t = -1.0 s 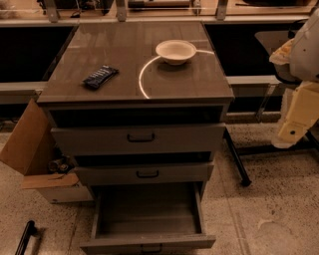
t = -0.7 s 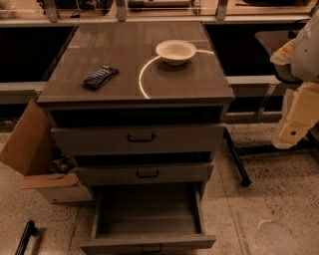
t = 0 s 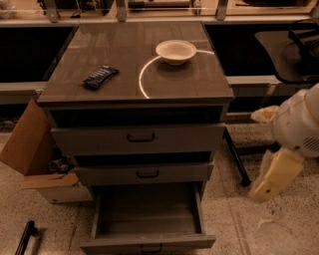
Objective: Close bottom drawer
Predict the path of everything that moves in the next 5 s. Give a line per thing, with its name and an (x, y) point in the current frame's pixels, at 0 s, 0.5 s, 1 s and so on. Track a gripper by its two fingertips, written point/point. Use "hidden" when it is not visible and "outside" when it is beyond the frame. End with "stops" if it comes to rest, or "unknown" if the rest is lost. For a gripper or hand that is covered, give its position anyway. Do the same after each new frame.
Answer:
robot gripper with yellow fingers: (252, 117)/(254, 198) (227, 157)/(229, 236) (225, 167)/(228, 248) (208, 190)/(207, 253) (189, 209)/(188, 253) (176, 225)/(177, 253) (174, 228)/(174, 253) (172, 232)/(172, 253) (168, 243)/(170, 253) (170, 252)/(172, 253) (173, 253)/(175, 253)

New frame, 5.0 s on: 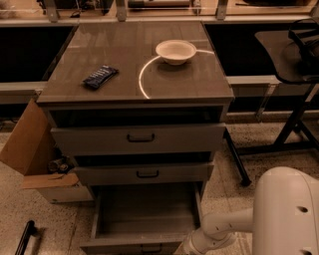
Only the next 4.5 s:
gray drawer with black handle: (148, 219) (148, 218) (148, 216) (148, 213) (148, 208) (148, 202) (148, 197) (148, 193) (148, 188) (148, 185)
robot gripper with yellow fingers: (173, 253)/(175, 253) (173, 252)/(176, 253) (173, 250)/(176, 253) (172, 247)/(175, 250) (171, 236)/(174, 241) (170, 226)/(172, 231) (169, 218)/(171, 223) (172, 213)/(173, 217) (173, 206)/(175, 210) (174, 201)/(176, 205)

